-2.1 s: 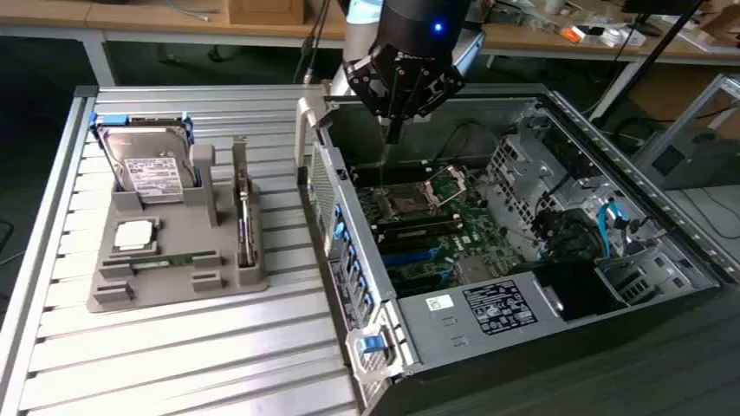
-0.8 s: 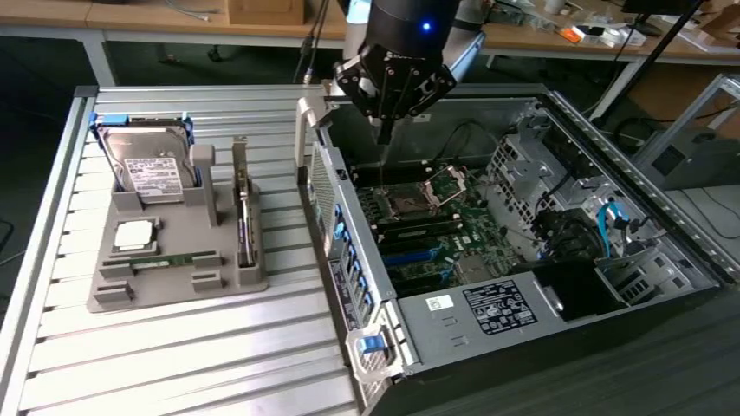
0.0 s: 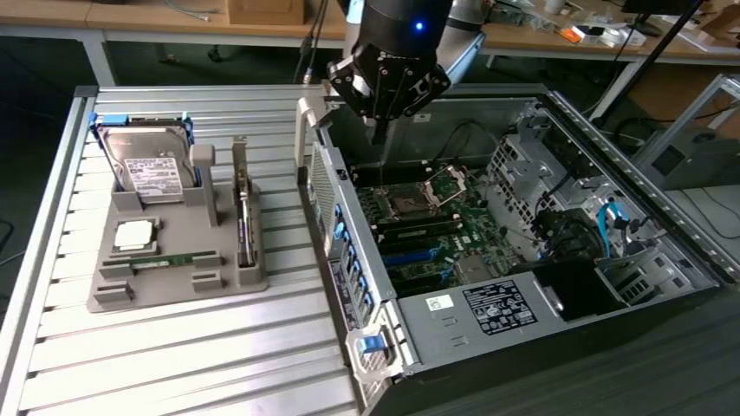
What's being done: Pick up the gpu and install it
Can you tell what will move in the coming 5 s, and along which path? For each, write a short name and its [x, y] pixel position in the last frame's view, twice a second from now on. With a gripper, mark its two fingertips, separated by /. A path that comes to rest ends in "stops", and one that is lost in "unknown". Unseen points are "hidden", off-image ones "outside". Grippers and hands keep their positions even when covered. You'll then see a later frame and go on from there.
gripper: [395, 121]/[394, 121] [392, 121]/[392, 121] [390, 121]/[389, 121] [388, 121]/[387, 121] [385, 121]/[385, 121] [383, 122]/[383, 122] [381, 122]/[381, 122] [379, 122]/[379, 122] stops

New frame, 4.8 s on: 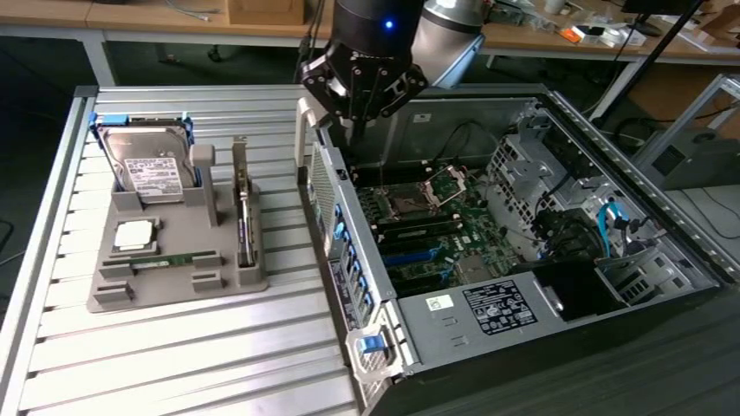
gripper: [375, 122]/[374, 122] [373, 122]/[373, 123] [371, 123]/[371, 123] [370, 123]/[369, 123] [367, 123]/[367, 123] [365, 123]/[364, 123] [363, 123]/[362, 123] [360, 124]/[360, 124] [357, 124]/[356, 124] stops

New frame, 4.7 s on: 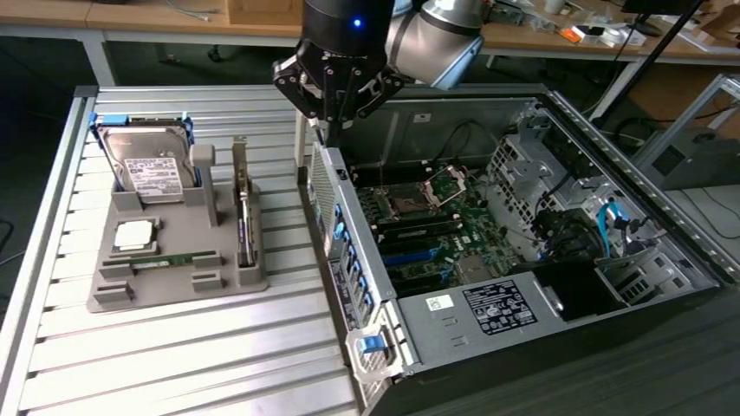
gripper: [354, 124]/[353, 124] [352, 124]/[352, 124] [351, 124]/[351, 124] [350, 124]/[350, 124] [349, 124]/[349, 124] [348, 125]/[347, 125] [347, 125]/[346, 125] [345, 125]/[344, 125] [342, 125]/[341, 125] stops

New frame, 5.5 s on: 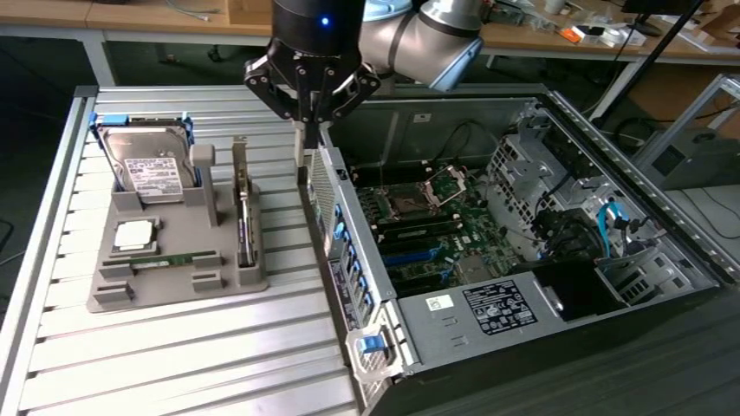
gripper: [334, 126]/[333, 126] [330, 126]/[330, 126] [327, 126]/[326, 126] [323, 127]/[323, 127] [320, 127]/[319, 127] [316, 127]/[316, 127] [313, 128]/[313, 128] [310, 128]/[310, 128] [307, 128]/[307, 128] [304, 128]/[304, 128] [301, 129]/[301, 129]

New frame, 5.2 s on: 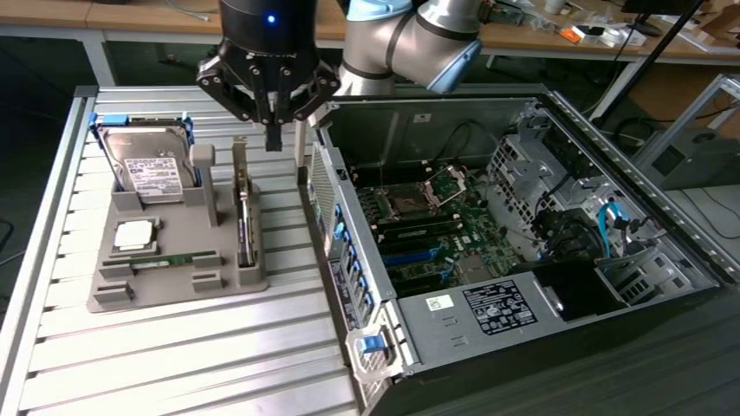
gripper: [300, 129]/[300, 129] [297, 129]/[297, 129] [293, 129]/[292, 129] [284, 130]/[283, 130] [279, 131]/[279, 131] [275, 131]/[274, 131] [271, 131]/[271, 131] [271, 131]/[271, 131] [271, 131]/[271, 131] [278, 131]/[265, 132] [288, 129]/[253, 131]

